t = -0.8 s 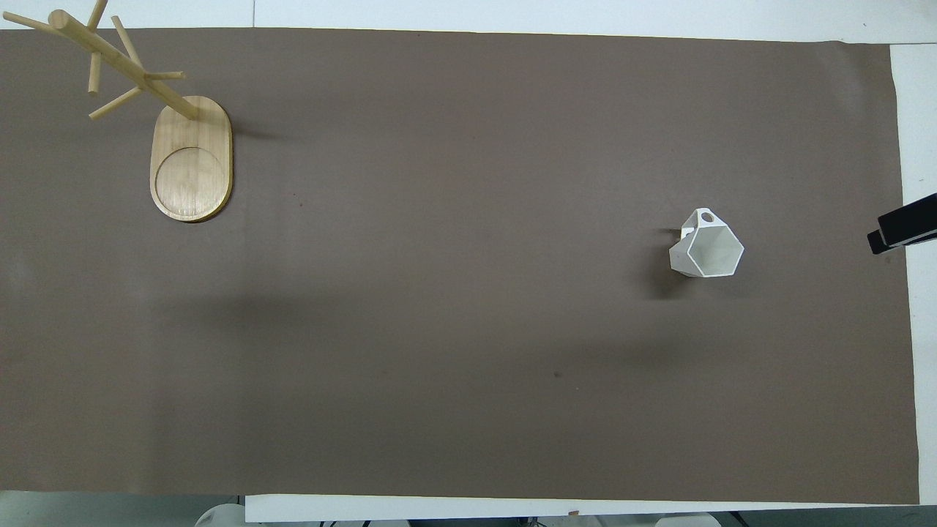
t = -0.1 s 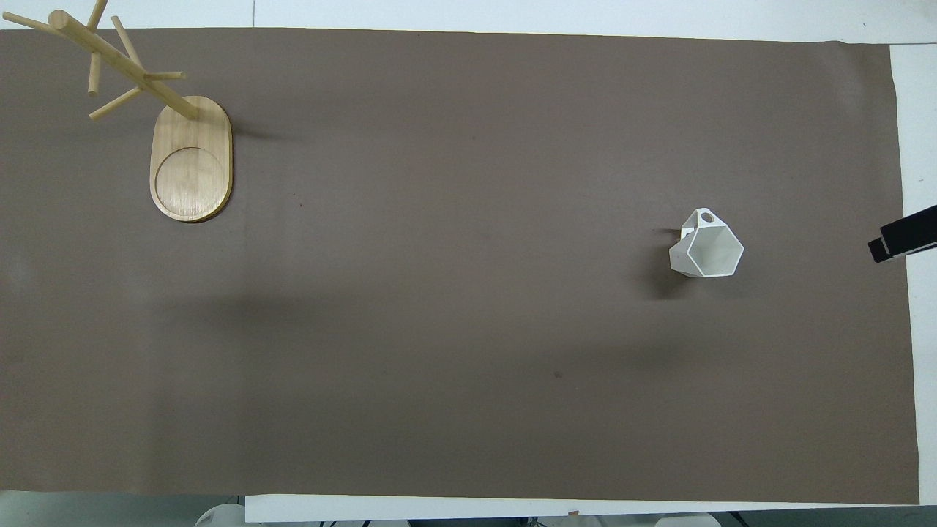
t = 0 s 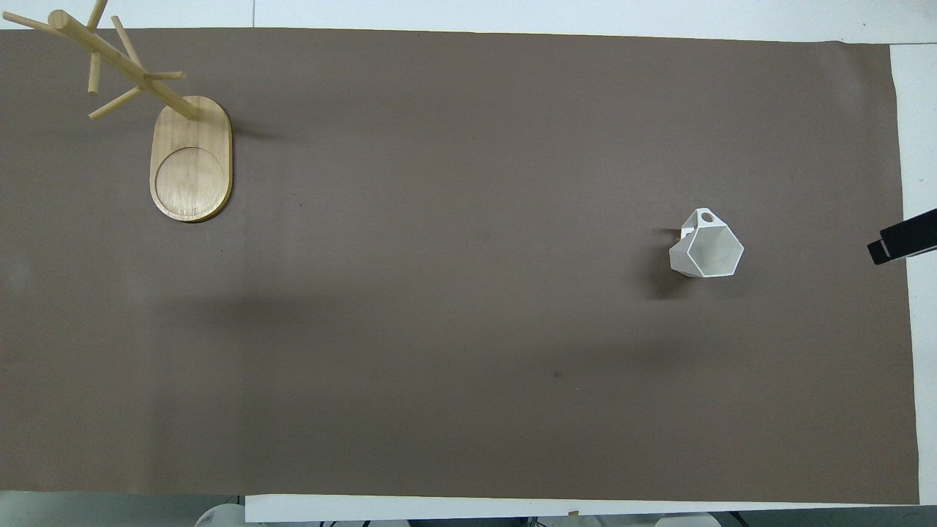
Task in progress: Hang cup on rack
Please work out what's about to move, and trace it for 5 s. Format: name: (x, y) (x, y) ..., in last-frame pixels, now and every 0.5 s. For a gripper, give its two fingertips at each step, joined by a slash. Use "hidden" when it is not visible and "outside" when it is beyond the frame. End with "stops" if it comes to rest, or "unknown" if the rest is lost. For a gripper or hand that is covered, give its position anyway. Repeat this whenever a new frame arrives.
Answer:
white hexagonal cup: (707, 244) (707, 244) (707, 244) (707, 244) (707, 244) (706, 244) (704, 245) (669, 225) (549, 202) (458, 196) (446, 194)
robot's left gripper: outside outside outside outside outside outside outside outside (190, 172)/(111, 183) (379, 174)/(318, 201) (422, 188)/(363, 215)
robot's right gripper: outside/(876, 253) (911, 191)/(884, 247) (820, 194)/(826, 252) (756, 220)/(761, 273) (724, 221)/(729, 273) (703, 223)/(709, 275) (681, 229)/(688, 280) (658, 224)/(665, 266) (518, 181)/(520, 226) (438, 187)/(435, 233) (437, 179)/(432, 226)

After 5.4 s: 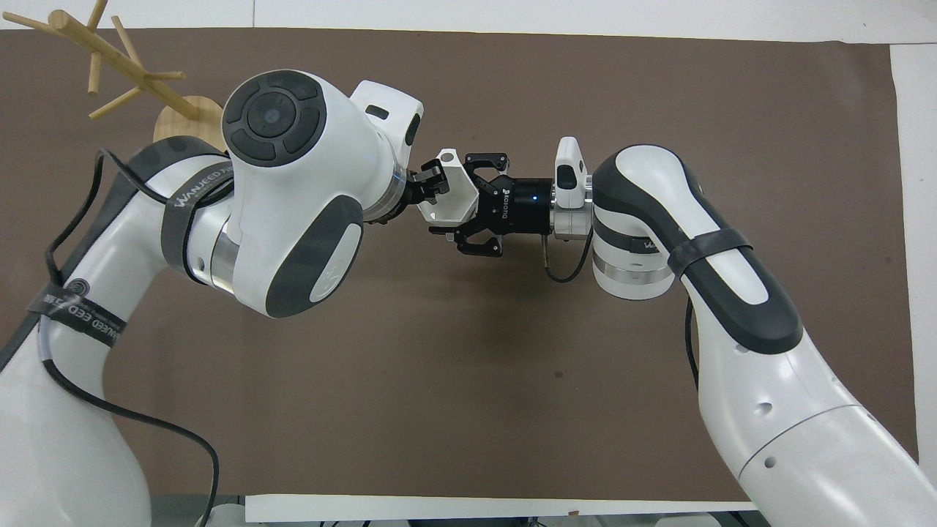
white hexagonal cup: (448, 190) (446, 191) (443, 190) (391, 146) (304, 97) (236, 79) (206, 85) (196, 99) (188, 102) stops
robot's left gripper: (428, 194)/(382, 214) (415, 202)/(411, 204) (417, 201)/(414, 203) (382, 176)/(379, 178) (259, 100)/(257, 102) (207, 100)/(206, 102) (190, 108)/(189, 110) (173, 121)/(172, 123) (168, 127)/(159, 143) (114, 150)/(67, 193) (36, 204)/outside
robot's right gripper: (436, 180)/(431, 226) (432, 182)/(428, 228) (449, 169)/(443, 227) (574, 155)/(572, 211) (730, 148)/(716, 199) (846, 162)/(811, 208) outside/(878, 240) outside/(866, 232) outside/(862, 227) stops

